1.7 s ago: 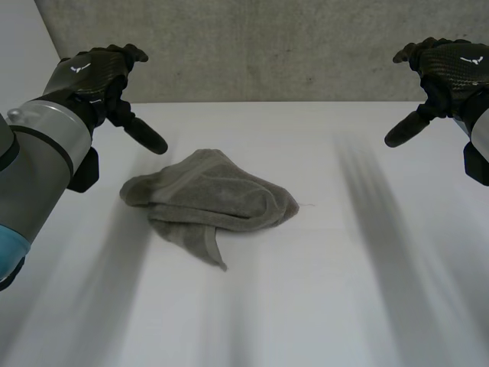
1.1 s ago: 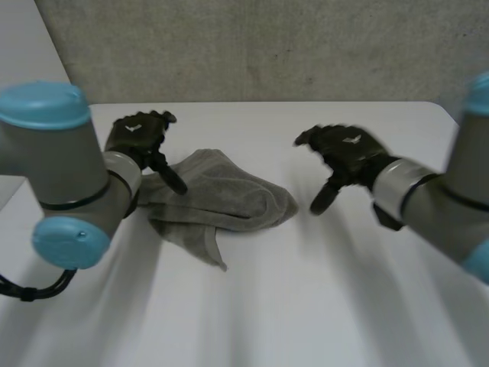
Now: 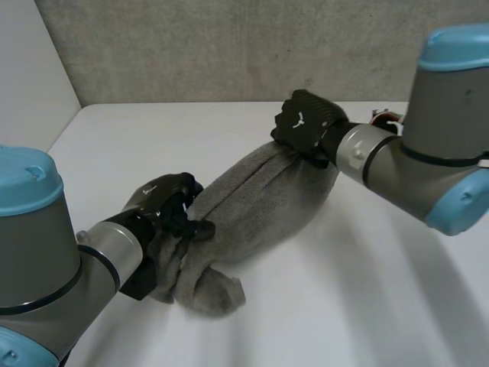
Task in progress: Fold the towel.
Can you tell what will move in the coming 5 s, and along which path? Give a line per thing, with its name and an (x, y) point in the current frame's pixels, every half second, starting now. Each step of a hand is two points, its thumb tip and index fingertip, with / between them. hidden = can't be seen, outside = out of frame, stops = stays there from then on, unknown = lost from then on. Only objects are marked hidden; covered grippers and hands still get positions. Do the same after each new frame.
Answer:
gray towel: (237, 221) (221, 229) (215, 230) (223, 222) (231, 215) (242, 107) (246, 78) (242, 167) (250, 206) (255, 213) (255, 215)
left robot hand: (211, 229)/(201, 191) (175, 219)/(167, 161) (151, 216)/(146, 154) (146, 223)/(145, 181) (141, 231)/(144, 208) outside outside (115, 213)/(118, 190) (121, 222)/(121, 195) (121, 211)/(119, 156) (122, 272)/(138, 216)
right robot hand: (294, 154)/(275, 136) (276, 219)/(248, 170) (269, 249)/(239, 187) (279, 225)/(259, 178) (288, 202)/(279, 170) outside outside (364, 189)/(352, 169) (397, 197)/(385, 178) (399, 185)/(386, 141) (410, 249)/(384, 206)

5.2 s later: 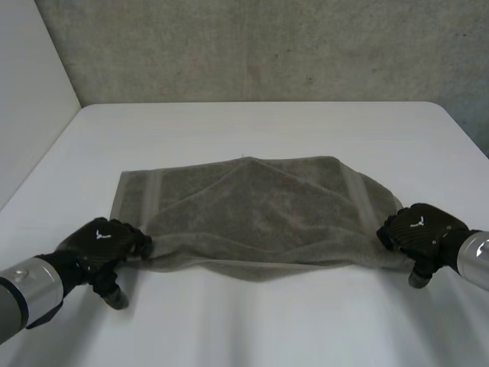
gray towel: (254, 216) (255, 219) (258, 219) (258, 218) (260, 217) (260, 217) (256, 210) (255, 205) (257, 204) (259, 209) (260, 210)
left robot hand: (122, 305)/(147, 251) (122, 291)/(143, 246) (123, 262)/(138, 221) (130, 259)/(141, 225) (137, 237)/(141, 225) (138, 239)/(141, 226) (144, 235)/(147, 223) (141, 229)/(143, 217) (139, 225)/(141, 213) stops
right robot hand: (416, 283)/(384, 243) (400, 286)/(374, 247) (390, 261)/(374, 227) (390, 263)/(374, 229) (390, 264)/(374, 232) (386, 271)/(365, 229) (384, 224)/(374, 206) (370, 207)/(359, 182) (373, 217)/(357, 183) (395, 257)/(371, 216) (408, 246)/(387, 212)

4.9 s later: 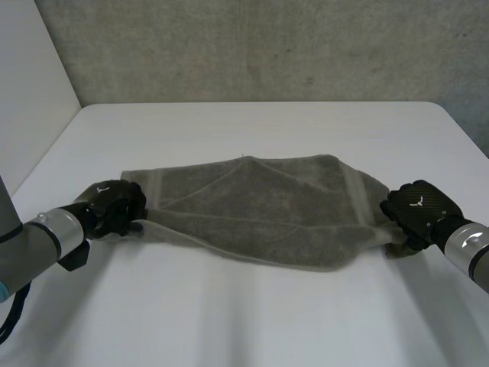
gray towel: (260, 210) (259, 209) (258, 207) (258, 206) (257, 205) (255, 205) (253, 204) (253, 205) (252, 204) (252, 196) (248, 193)
left robot hand: (140, 228)/(142, 215) (140, 212)/(140, 200) (141, 195)/(138, 185) (141, 193)/(138, 183) (141, 195)/(138, 185) (141, 195)/(138, 185) (140, 194)/(137, 185) (140, 194)/(137, 185) (140, 194)/(137, 185) (134, 192)/(131, 182) (125, 182)/(122, 171)
right robot hand: (406, 245)/(386, 212) (415, 250)/(390, 215) (424, 254)/(394, 217) (419, 247)/(389, 209) (410, 237)/(381, 198) (399, 223)/(373, 187) (388, 211)/(366, 178) (383, 225)/(361, 191) (382, 227)/(361, 197) (402, 176)/(393, 154) (408, 175)/(403, 150)

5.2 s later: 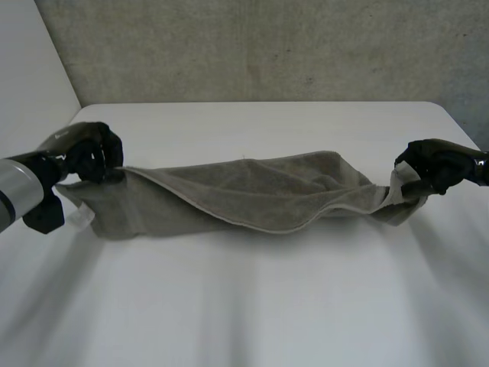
gray towel: (244, 193) (244, 202) (258, 47) (247, 173) (249, 175) (251, 177) stops
left robot hand: (121, 175)/(118, 164) (123, 196)/(120, 183) outside (115, 153)/(112, 145) (127, 179)/(128, 159) (138, 204)/(145, 172) (137, 209)/(148, 172) (129, 210)/(144, 171) (128, 212)/(143, 173) (129, 207)/(142, 168) (128, 212)/(143, 172)
right robot hand: (404, 190)/(398, 164) (409, 177)/(404, 151) outside (381, 141)/(374, 127) (387, 160)/(382, 146) (394, 179)/(389, 165) (395, 187)/(392, 172) (394, 189)/(391, 175) (393, 192)/(389, 177) (392, 195)/(388, 180) (391, 197)/(387, 181)

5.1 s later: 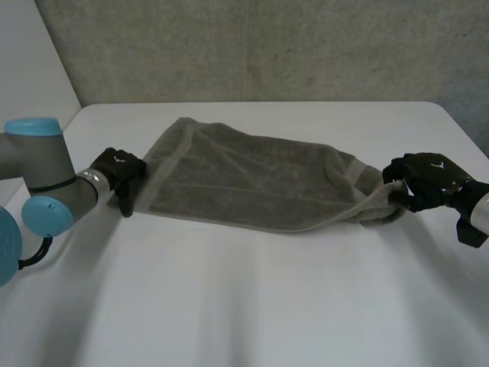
gray towel: (252, 180) (252, 180) (252, 180) (253, 180) (253, 180) (254, 180) (254, 180) (254, 180) (255, 180) (257, 179) (265, 189)
left robot hand: (128, 214)/(144, 174) (128, 211)/(142, 164) (128, 211)/(141, 167) (132, 208)/(142, 169) (137, 204)/(143, 172) (139, 202)/(143, 175) (141, 202)/(144, 178) (142, 201)/(145, 180) (144, 195)/(146, 177) (141, 182)/(143, 171) (120, 185)/(120, 173)
right robot hand: (390, 197)/(387, 181) (390, 199)/(386, 182) (390, 201)/(385, 183) (390, 202)/(385, 184) (390, 202)/(385, 184) (390, 203)/(385, 185) (390, 204)/(385, 185) (390, 204)/(384, 186) (389, 205)/(384, 186) (390, 202)/(386, 184) (420, 202)/(413, 188)

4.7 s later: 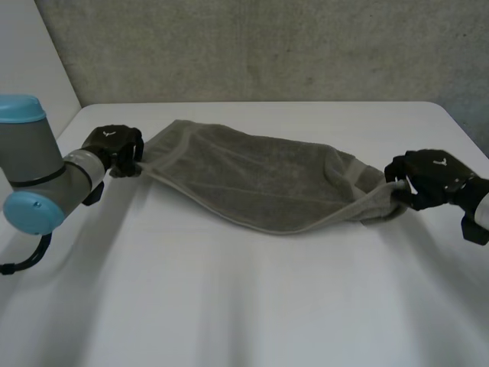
gray towel: (260, 177) (269, 198) (276, 217) (278, 215) (279, 214) (279, 214) (279, 214) (279, 214) (305, 217) (322, 224) (288, 227)
left robot hand: (138, 169)/(139, 158) (108, 196)/(108, 183) (118, 185)/(118, 173) (132, 168)/(133, 157) (143, 157)/(145, 143) (147, 169)/(150, 138) (151, 180)/(155, 133) (151, 199)/(155, 136) (149, 217)/(151, 148) (148, 220)/(150, 151) (164, 223)/(170, 152)
right robot hand: (393, 195)/(390, 180) (437, 206)/(429, 193) (446, 179)/(436, 165) (443, 190)/(432, 174) (440, 197)/(428, 177) (438, 189)/(422, 154) (435, 181)/(417, 132) (428, 206)/(409, 162) (444, 211)/(430, 187) (380, 184)/(373, 161) (283, 249)/(272, 220)

